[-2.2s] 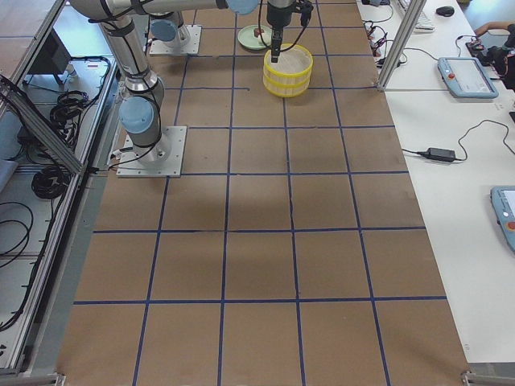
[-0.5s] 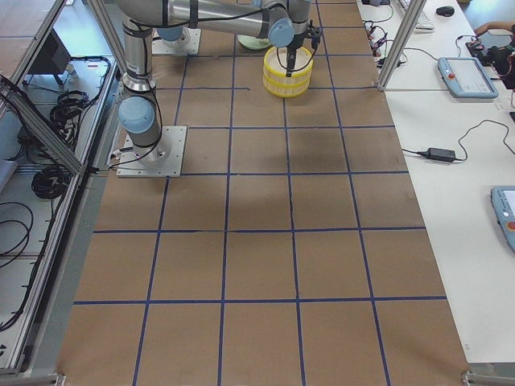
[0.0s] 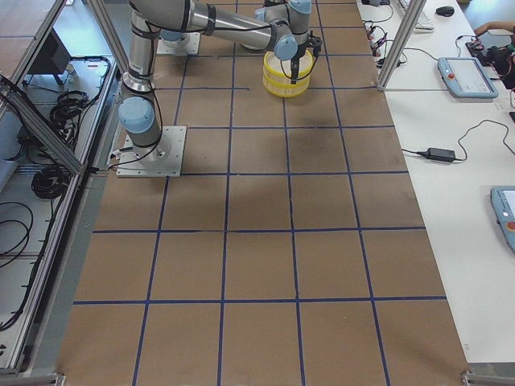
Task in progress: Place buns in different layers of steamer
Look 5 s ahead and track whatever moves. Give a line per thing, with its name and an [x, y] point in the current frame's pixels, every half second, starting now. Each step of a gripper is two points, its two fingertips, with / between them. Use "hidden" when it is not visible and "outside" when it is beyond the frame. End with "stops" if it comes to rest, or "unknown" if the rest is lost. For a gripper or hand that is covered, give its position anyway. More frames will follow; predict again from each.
yellow steamer layer with white liner: [288, 65] [288, 65] [289, 66] [290, 67] [295, 70] [295, 76] [292, 83] [293, 78] [296, 68] [295, 66] [292, 67]
robot's left gripper: [263, 28]/[261, 37] [264, 33]/[262, 40] [269, 29]/[269, 29] [280, 10]/[280, 11] [284, 21]/[284, 21] [291, 50]/[292, 51] [291, 48]/[293, 56] [291, 32]/[292, 41] [270, 22]/[268, 30] [262, 22]/[260, 29] [259, 25]/[257, 32]
robot's right gripper: [293, 70]/[293, 83] [290, 74]/[290, 84] [288, 81]/[288, 82] [290, 76]/[290, 77] [296, 82]/[296, 84] [295, 98]/[295, 100] [293, 100]/[293, 102] [291, 90]/[291, 91] [293, 79]/[293, 80] [289, 78]/[288, 79] [287, 79]/[286, 80]

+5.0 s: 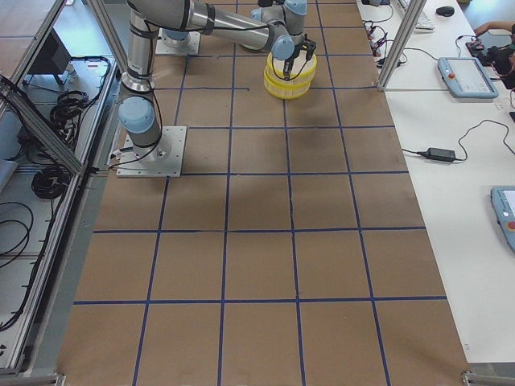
robot's left gripper: [259, 25]/[257, 32] [256, 31]/[255, 34] [268, 18]/[268, 19] outside outside outside stops

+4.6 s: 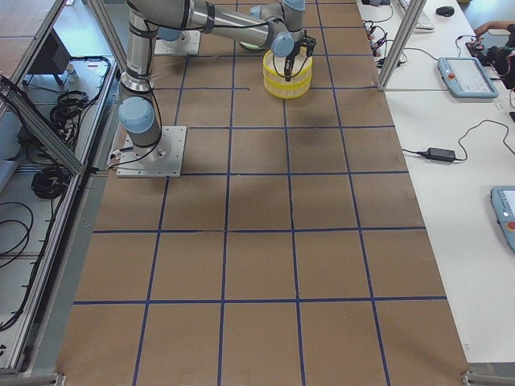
brown bun: hidden hidden hidden hidden hidden hidden [297, 24] [299, 40] [296, 59] [283, 66] [274, 63]
robot's left gripper: outside outside outside/[281, 0] outside outside [283, 1]/[283, 2] [297, 30]/[297, 30] [300, 42]/[298, 46] [301, 37]/[297, 46] [301, 35]/[297, 44] [292, 12]/[288, 21]
robot's right gripper: [289, 77]/[288, 81] [292, 77]/[290, 82] [294, 77]/[293, 82] [300, 78]/[299, 83] [301, 69]/[300, 76] [288, 50]/[287, 58] [272, 38]/[274, 54] [272, 43]/[276, 59] stops

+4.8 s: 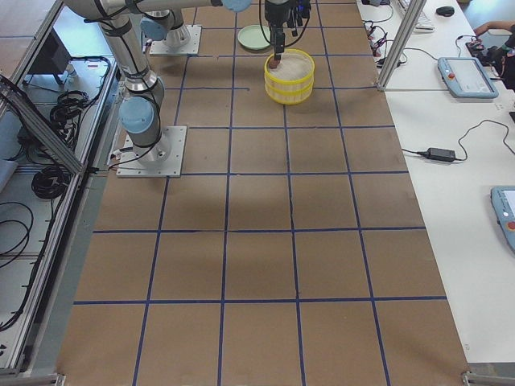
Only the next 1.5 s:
robot's left gripper: [300, 27]/[295, 36] outside/[275, 1] outside outside

